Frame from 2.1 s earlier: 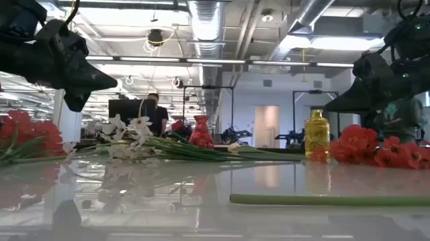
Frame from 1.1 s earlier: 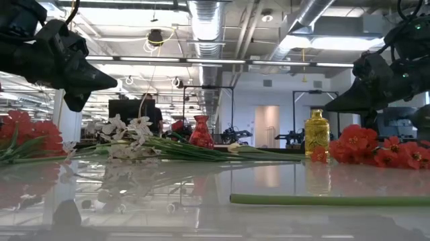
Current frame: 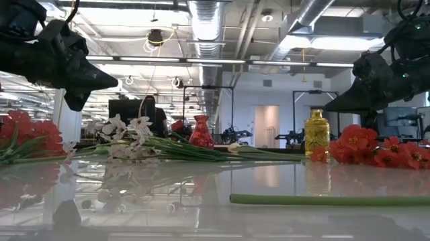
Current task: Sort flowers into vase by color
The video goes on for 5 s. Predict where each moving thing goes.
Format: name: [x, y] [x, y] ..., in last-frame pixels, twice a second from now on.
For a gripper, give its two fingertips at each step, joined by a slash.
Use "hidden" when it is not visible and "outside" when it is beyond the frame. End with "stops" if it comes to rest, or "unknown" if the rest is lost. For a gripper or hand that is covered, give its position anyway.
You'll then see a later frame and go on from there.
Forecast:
red flower bunch: [374, 147] [374, 147] [374, 147] [374, 147] [374, 147] [372, 148] [370, 148] [346, 67] hidden hidden [203, 33]
robot's left gripper: [118, 85]/[118, 85] [121, 86]/[121, 86] [134, 37]/[134, 37] [165, 46]/[165, 46] [169, 56]/[172, 51] [165, 66]/[169, 59] [162, 71]/[165, 64] [160, 74]/[162, 67] [157, 67]/[159, 58] [144, 50]/[147, 43] [147, 59]/[151, 52]
robot's right gripper: [326, 110]/[326, 111] [325, 109]/[325, 110] [318, 55]/[317, 57] [335, 67]/[331, 68] [380, 127]/[356, 125] [376, 150]/[352, 149] [372, 160]/[365, 160] [345, 94]/[342, 95] outside [215, 33]/[215, 34] [203, 58]/[204, 59]

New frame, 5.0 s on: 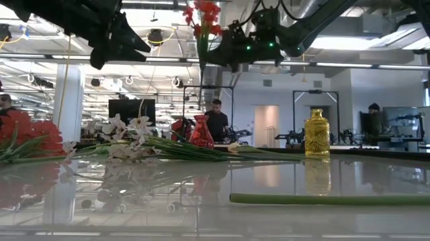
red flower bunch: [203, 33] [203, 43] [200, 46] [194, 72] [193, 82] stops
red flower bunch: [24, 139] [24, 139] [24, 139] [24, 139] [24, 139] [24, 139] [24, 139] [22, 133] [35, 62] [54, 9] hidden
robot's left gripper: [147, 59]/[151, 52] [147, 60]/[151, 52] [147, 60]/[151, 52] [144, 65]/[147, 56] [105, 37]/[97, 22] [36, 106]/outside [29, 161]/outside outside [108, 16]/[108, 16] [139, 19]/[140, 19] outside
robot's right gripper: [203, 58]/[204, 59] [205, 68]/[205, 68] [203, 72]/[205, 74] [220, 78]/[223, 84] [236, 42]/[234, 55] [230, 35]/[223, 53] [230, 34]/[225, 53] [229, 34]/[225, 53] [223, 25]/[217, 43] [189, 3]/outside [182, 20]/[174, 5]

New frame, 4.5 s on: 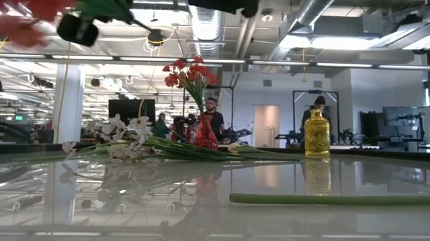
red flower bunch: [54, 9] hidden hidden hidden [216, 13] [221, 36] [213, 45] [210, 54] [196, 66] [188, 43] hidden
robot's left gripper: [139, 19]/[140, 19] outside [185, 7]/[187, 2] [160, 14]/outside [145, 25]/[152, 13] [153, 38]/[161, 27] [153, 38]/[160, 27] [152, 40]/[159, 29] [152, 40]/[159, 29] [151, 40]/[159, 29] outside
robot's right gripper: [189, 3]/outside [182, 20]/[174, 5] [184, 21]/[183, 20] [210, 22]/[209, 23] [221, 45]/[221, 45] [209, 70]/[209, 71] [202, 78]/[202, 78] [201, 78]/[203, 81] [202, 77]/[205, 82] [211, 50]/[212, 51] outside

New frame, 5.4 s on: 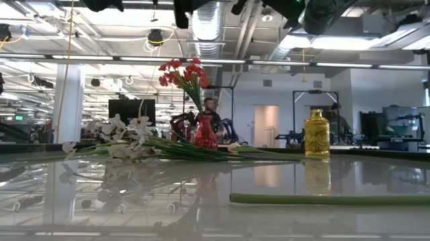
red flower bunch: hidden hidden hidden hidden hidden [198, 2] [196, 4] [198, 6] [206, 17] [226, 71] [246, 125]
robot's left gripper: outside [231, 9]/outside [233, 4]/outside outside [203, 9]/[203, 9] [208, 22]/[208, 22] [206, 35]/[206, 35] [205, 39]/[205, 39] [192, 52]/[198, 41] [181, 67]/[181, 66] [212, 133]/[205, 138]
robot's right gripper: outside outside outside outside outside/[206, 6] outside/[203, 19] [202, 8]/[200, 22] [201, 17]/[201, 19] [206, 23]/[206, 23] [230, 37]/[229, 46] [267, 16]/[264, 25]

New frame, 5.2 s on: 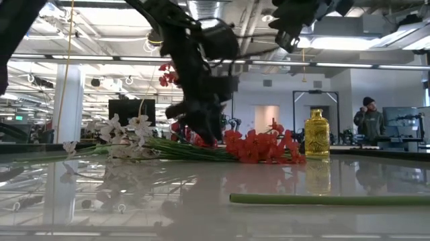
red flower bunch: [187, 83] [187, 83] [187, 83] [188, 84] [189, 85] [190, 86] [195, 86] [199, 85] stops
red flower bunch: [254, 147] [259, 139] [265, 85] [252, 28] [237, 42] [240, 50] [237, 59] [234, 73] [233, 80] stops
robot's left gripper: [220, 141]/[213, 146] [206, 157]/[202, 159] [216, 96]/[216, 96] [229, 59]/[229, 59] [227, 73]/[227, 73] [226, 78]/[226, 78] [219, 88]/[220, 87] [213, 92]/[216, 92] [194, 82]/[195, 80] [161, 100]/[159, 95] [178, 82]/[174, 78]
robot's right gripper: [273, 14]/[270, 24] [277, 9]/[273, 20] outside/[286, 6] outside outside outside outside/[298, 0] outside/[298, 1] outside/[298, 5] [326, 20]/[320, 33] outside

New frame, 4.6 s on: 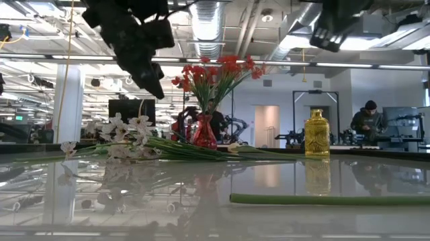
long-stemmed red rose: [343, 199] [343, 199] [343, 199] [361, 198] [322, 95] [283, 59] [248, 46] hidden hidden hidden hidden
robot's left gripper: [162, 96]/[159, 92] [180, 79]/[175, 76] [176, 79]/[171, 75] [176, 80]/[171, 76] [196, 34]/[196, 31] [205, 33]/[207, 23] [207, 28]/[208, 26] [211, 42]/[211, 42] outside outside outside
robot's right gripper: [345, 16]/[338, 31] outside outside outside [307, 64]/[307, 64] [232, 43]/[232, 43] [226, 43]/[226, 42] [227, 18]/[226, 16] outside outside outside

